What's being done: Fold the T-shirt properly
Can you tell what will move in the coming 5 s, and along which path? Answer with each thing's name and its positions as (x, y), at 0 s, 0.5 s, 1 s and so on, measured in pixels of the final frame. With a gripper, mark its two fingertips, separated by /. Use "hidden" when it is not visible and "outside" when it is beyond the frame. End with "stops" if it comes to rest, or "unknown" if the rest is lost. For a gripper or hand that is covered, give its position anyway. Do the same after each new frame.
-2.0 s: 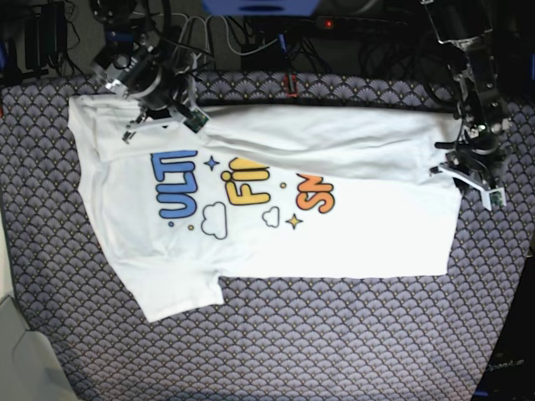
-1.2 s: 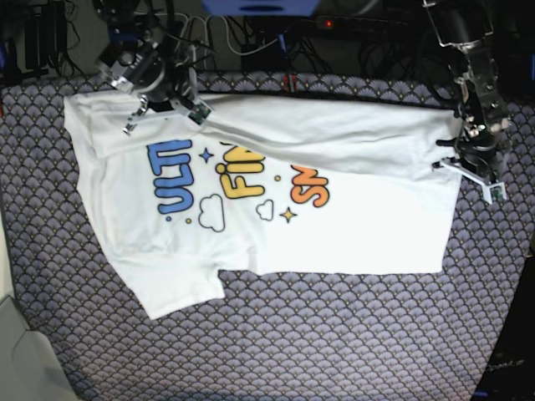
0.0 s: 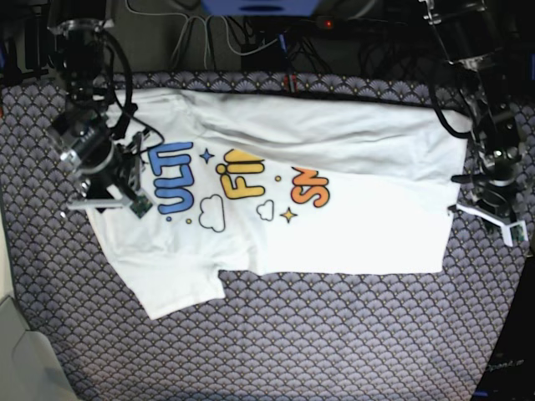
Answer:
white printed T-shirt: (256, 193) (256, 193) (256, 193) (256, 193) (256, 193) (256, 193) (256, 193) (256, 193) (257, 192) (259, 188) (261, 177)
robot's left gripper: (488, 230)/(488, 230) (479, 262)/(452, 270) (467, 282)/(442, 290) (468, 276)/(442, 284) (464, 267)/(438, 273) (440, 262)/(414, 266) (442, 262)/(416, 266) (429, 262)/(425, 263) (430, 263)/(428, 263) (453, 258)/(452, 258) (458, 245)/(456, 245)
robot's right gripper: (133, 190)/(123, 200) (142, 241)/(127, 253) (123, 244)/(107, 253) (118, 243)/(102, 248) (119, 245)/(117, 245) (120, 243)/(118, 243) (124, 242)/(122, 243) (124, 243)/(122, 243) (122, 239)/(120, 240) (118, 233)/(116, 234) (93, 227)/(91, 227)

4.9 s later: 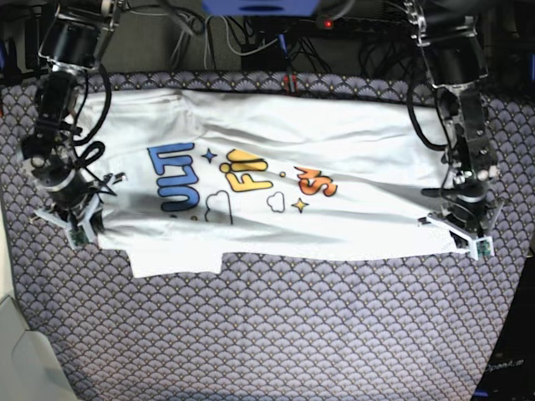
white printed T-shirt: (261, 180) (260, 163) (260, 150) (262, 144) stops
robot's left gripper: (458, 246)/(457, 246) (457, 219)/(455, 219) (455, 192)/(453, 192) (458, 190)/(457, 190) (458, 177)/(453, 177) (465, 171)/(448, 172) stops
robot's right gripper: (102, 228)/(100, 229) (88, 190)/(86, 191) (88, 162)/(86, 162) (75, 151)/(73, 151) (77, 135)/(75, 136) (84, 131)/(63, 140) (57, 168)/(36, 174) (123, 187)/(103, 197) (121, 201)/(103, 209) (125, 196)/(107, 204) (127, 196)/(116, 200)

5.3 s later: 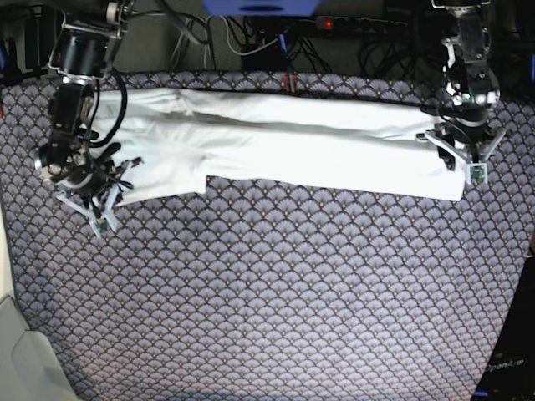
robot's left gripper: (465, 168)/(448, 169) (465, 167)/(448, 167) (465, 167)/(448, 167) (466, 169)/(449, 170) (471, 169)/(451, 169) (468, 164)/(438, 165) (447, 164)/(437, 165) (444, 165)/(441, 165) (443, 164)/(440, 164) (441, 168)/(439, 168) (430, 169)/(427, 169)
robot's right gripper: (121, 197)/(119, 197) (109, 187)/(107, 188) (89, 156)/(87, 157) (93, 127)/(91, 128) (102, 126)/(101, 127) stops

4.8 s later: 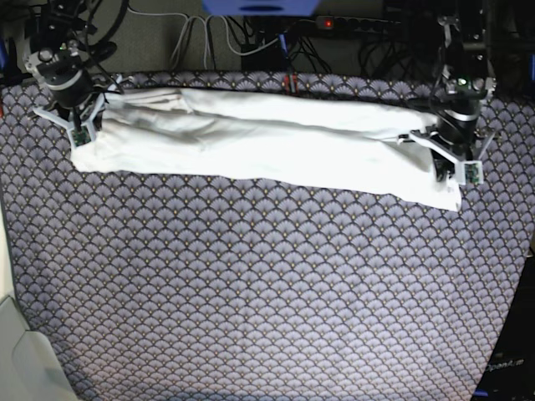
white printed T-shirt: (266, 141) (239, 140) (222, 140) (214, 139) stops
robot's left gripper: (439, 178)/(437, 178) (369, 165)/(366, 165) (267, 165)/(264, 164) (224, 158)/(221, 157) (230, 160)/(204, 152) (304, 166)/(277, 159) (330, 151)/(305, 144) (349, 166)/(323, 159) (356, 172)/(329, 166) (358, 168)/(331, 162) (369, 167)/(342, 162)
robot's right gripper: (99, 128)/(98, 128) (104, 131)/(102, 132) (103, 131)/(101, 132) (99, 132)/(98, 132) (100, 131)/(96, 133) (78, 137)/(58, 142) (67, 142)/(47, 146) (67, 135)/(43, 138) (80, 130)/(51, 133) (79, 144)/(48, 146) (92, 132)/(62, 134)

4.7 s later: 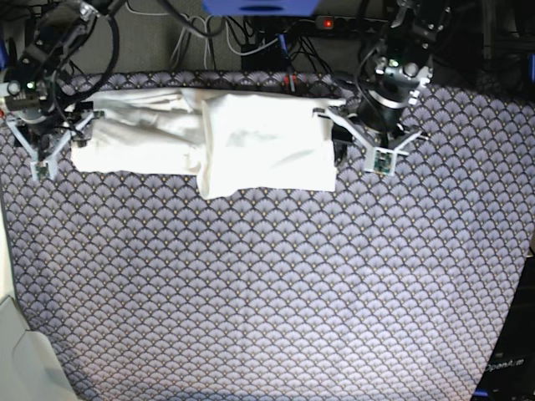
white printed T-shirt: (211, 140) (211, 140) (211, 140) (213, 140) (213, 142) (223, 144) (243, 144) (262, 145) (271, 143) stops
robot's left gripper: (361, 170)/(334, 164) (369, 165)/(342, 159) (369, 163)/(342, 157) (369, 162)/(342, 157) (369, 163)/(342, 157) (393, 158)/(366, 155) (417, 147)/(391, 145) (416, 148)/(389, 147) (416, 136)/(390, 135) (438, 122)/(412, 122) (438, 123)/(412, 123)
robot's right gripper: (84, 141)/(51, 143) (95, 132)/(65, 133) (96, 134)/(66, 134) (114, 132)/(87, 131) (103, 133)/(100, 132) (117, 159)/(113, 160) (173, 159)/(169, 161) (247, 156)/(243, 159) (297, 145)/(294, 148) (306, 149)/(302, 153) (331, 138)/(325, 144)

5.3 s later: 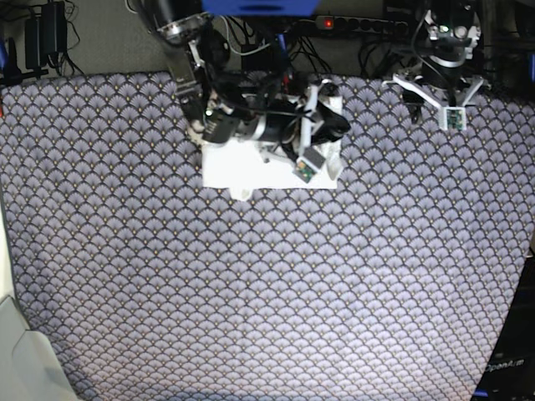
white printed T-shirt: (273, 143) (273, 143) (273, 143) (273, 143) (273, 143) (273, 143) (273, 143) (273, 143) (267, 150) (257, 161) (247, 173)
robot's left gripper: (438, 122)/(412, 121) (439, 121)/(414, 121) (439, 122)/(414, 122) (439, 118)/(414, 118) (436, 91)/(410, 90) (434, 81)/(409, 79) (408, 82)/(405, 82) (335, 96)/(334, 96) (331, 97)/(331, 97) (328, 131)/(328, 130) (298, 194)/(298, 194)
robot's right gripper: (345, 126)/(340, 132) (330, 152)/(320, 166) (294, 152)/(291, 156) (344, 127)/(341, 131) (347, 157)/(344, 162) (329, 155)/(326, 159) (317, 169)/(314, 174) (189, 191)/(185, 194) (179, 189)/(175, 192) (179, 188)/(175, 191) (168, 185)/(164, 187)

